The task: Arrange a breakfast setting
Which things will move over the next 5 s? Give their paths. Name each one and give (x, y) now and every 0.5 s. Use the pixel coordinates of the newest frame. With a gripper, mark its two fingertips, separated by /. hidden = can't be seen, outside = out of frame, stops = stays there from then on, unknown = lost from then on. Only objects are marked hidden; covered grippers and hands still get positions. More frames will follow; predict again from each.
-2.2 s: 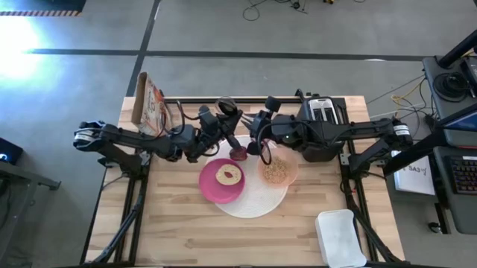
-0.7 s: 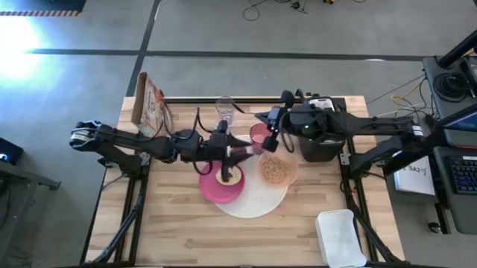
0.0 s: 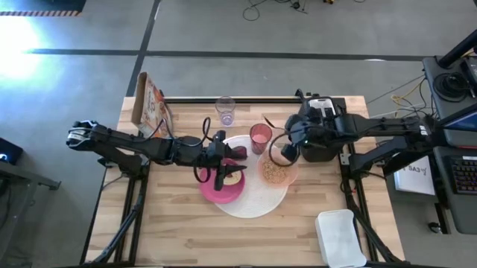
spoon with teal handle: (281, 129) (297, 152) hidden hidden hidden hidden (308, 182) stops
robot's right gripper: (283, 131)/(283, 131) (299, 152)/(300, 152) (304, 177)/(304, 177) (307, 181)/(307, 180) (314, 184)/(314, 184) (312, 180)/(312, 180) (308, 179)/(309, 179) (300, 187)/(300, 186) (298, 189)/(300, 186) (303, 189)/(304, 187) (312, 190)/(313, 190)

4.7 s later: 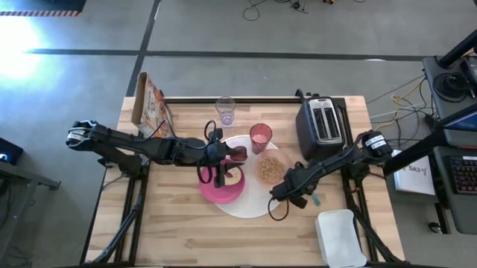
spoon with teal handle: (308, 184) (308, 184) (304, 185) (301, 185) stops
orange bowl of cereal: (274, 169) (273, 168) (271, 168) (270, 168) (268, 168) (268, 168) (268, 168) (268, 170) (266, 175) (264, 180) (263, 182)
robot's left gripper: (243, 155)/(244, 162) (243, 155)/(243, 163) (243, 155)/(243, 163) (242, 155)/(243, 163) (241, 156)/(241, 164) (240, 157)/(241, 164) (240, 157)/(241, 164) (237, 161)/(237, 168) (229, 156)/(229, 164) (221, 149)/(221, 157) (220, 149)/(220, 157)
robot's right gripper: (306, 189)/(306, 188) (309, 193)/(310, 193) (300, 195)/(300, 195) (294, 191)/(294, 191) (284, 189)/(285, 188) (272, 200)/(271, 191) (268, 194)/(267, 186) (265, 195)/(265, 189) (264, 197)/(264, 197) (261, 207)/(261, 206) (263, 212)/(263, 207)

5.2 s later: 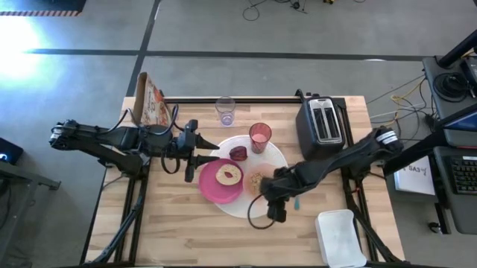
spoon with teal handle: (297, 186) (297, 186) (297, 186) (297, 186) (297, 186) (296, 186) (294, 186) (293, 185) (291, 184) (288, 179) (287, 178)
robot's right gripper: (265, 209)/(265, 203) (289, 191)/(293, 187) (298, 192)/(303, 189) (294, 197)/(299, 194) (292, 193)/(296, 190) (291, 191)/(295, 189) (288, 191)/(291, 190) (289, 190)/(290, 189) (284, 188)/(285, 188) (281, 180)/(282, 180) (279, 183)/(283, 182)

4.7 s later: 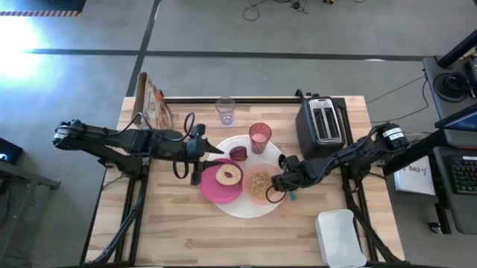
robot's left gripper: (225, 154)/(224, 162) (224, 154)/(224, 162) (216, 151)/(216, 159) (189, 143)/(189, 151) (184, 144)/(184, 151) (180, 150)/(180, 156) (175, 149)/(175, 155) (174, 149)/(174, 154) (181, 153)/(182, 158) stops
robot's right gripper: (281, 181)/(282, 180) (278, 183)/(283, 181) (271, 174)/(274, 169) (270, 180)/(271, 174) (268, 185)/(268, 179) (271, 198)/(270, 193) (276, 200)/(275, 194) (282, 197)/(281, 192) (285, 191)/(285, 186) (284, 195)/(283, 189) (289, 199)/(287, 194)

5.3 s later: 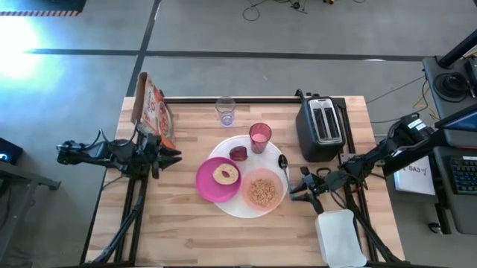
robot's right gripper: (291, 202)/(289, 197) (291, 202)/(290, 197) (291, 200)/(289, 195) (296, 195)/(294, 190) (311, 183)/(308, 178) (326, 173)/(321, 168) (335, 166)/(329, 162) (334, 167)/(328, 163) (334, 167)/(329, 162) (334, 167)/(328, 163) (331, 169)/(326, 165)

